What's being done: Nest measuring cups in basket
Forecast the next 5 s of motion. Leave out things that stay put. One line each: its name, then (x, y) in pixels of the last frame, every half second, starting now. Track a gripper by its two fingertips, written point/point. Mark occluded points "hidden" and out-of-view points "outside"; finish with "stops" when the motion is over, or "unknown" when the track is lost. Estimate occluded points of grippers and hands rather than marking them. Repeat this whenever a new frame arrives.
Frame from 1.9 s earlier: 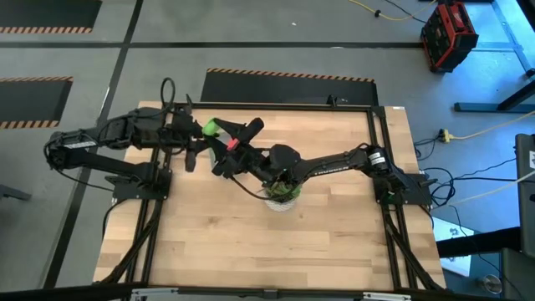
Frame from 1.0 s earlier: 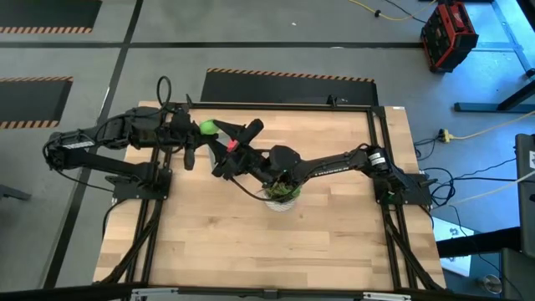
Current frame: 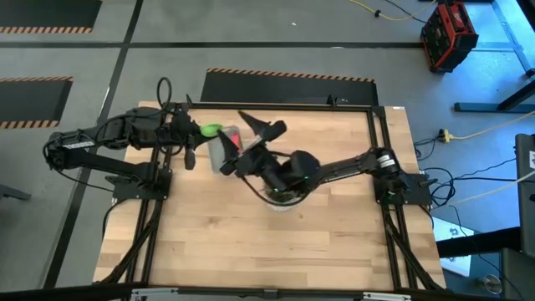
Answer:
green measuring cup: (208, 130) (211, 131) (214, 135) (222, 140) (226, 146) (230, 153) (237, 162) stops
robot's left gripper: (218, 134)/(218, 134) (218, 130)/(218, 130) (219, 133)/(219, 133) (225, 136)/(225, 137) (225, 138)/(225, 138) (229, 141)/(229, 141) (236, 144)/(236, 144) (239, 147)/(239, 147) stops
robot's right gripper: (217, 130)/(237, 112) (232, 139)/(245, 115) (253, 171)/(248, 146) (272, 184)/(263, 168) (262, 156)/(260, 147) (254, 150)/(257, 145) (247, 160)/(251, 148) (247, 163)/(251, 153) (245, 167)/(247, 161) (244, 164)/(245, 162) (244, 162)/(244, 162)

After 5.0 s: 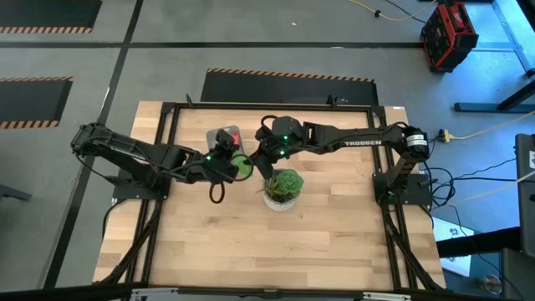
green measuring cup: (238, 164) (240, 156) (247, 132) (251, 120) (235, 128) (232, 131) (225, 138) (223, 139) (223, 140) (223, 139) (220, 136)
robot's left gripper: (240, 146)/(239, 148) (240, 144)/(239, 148) (238, 141)/(237, 144) (219, 135)/(219, 139) (195, 122)/(197, 126) (205, 124)/(207, 127) (215, 123)/(218, 126) stops
robot's right gripper: (244, 162)/(244, 162) (245, 152)/(245, 151) (254, 135)/(254, 134) (257, 125)/(258, 124) (239, 131)/(240, 131) (235, 134)/(236, 133) (230, 140)/(230, 139) (227, 142)/(228, 141) (226, 143)/(227, 142) (226, 143)/(227, 142) (223, 148)/(224, 146)

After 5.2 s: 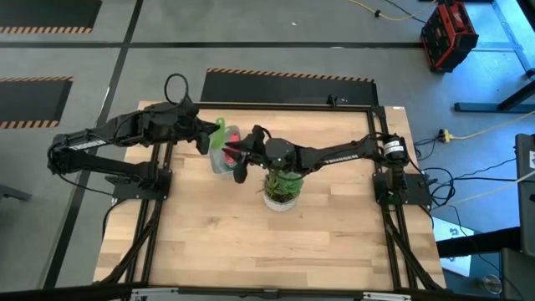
green measuring cup: (219, 135) (222, 141) (231, 149) stops
robot's left gripper: (219, 125)/(219, 125) (221, 130)/(221, 130) (235, 138)/(235, 138) (239, 137)/(239, 137) (231, 134)/(231, 134) (230, 135)/(230, 135) (227, 132)/(229, 133) (222, 129)/(226, 130) (238, 121)/(239, 125) (232, 121)/(233, 127) (211, 132)/(211, 133)
robot's right gripper: (222, 149)/(225, 144) (246, 139)/(249, 132) (269, 148)/(271, 141) (276, 154)/(278, 147) (275, 157)/(276, 150) (274, 157)/(275, 150) (274, 157)/(275, 150) (274, 157)/(275, 150) (271, 153)/(273, 146) (270, 155)/(271, 149) (287, 150)/(287, 150)

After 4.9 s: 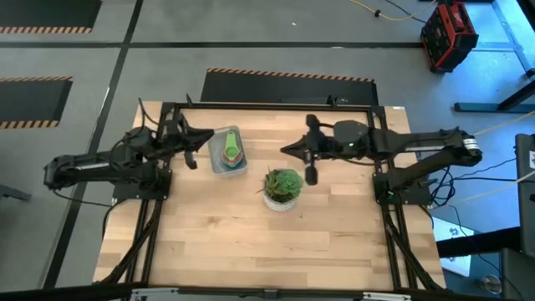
robot's left gripper: (214, 130)/(215, 132) (197, 142)/(197, 143) (204, 155)/(204, 155) (213, 163)/(213, 163) stops
robot's right gripper: (279, 151)/(279, 151) (313, 150)/(313, 149) (333, 161)/(333, 159) (351, 161)/(351, 160) (362, 162)/(361, 161) (345, 169)/(345, 167) (337, 174)/(337, 173) (335, 165)/(335, 164) stops

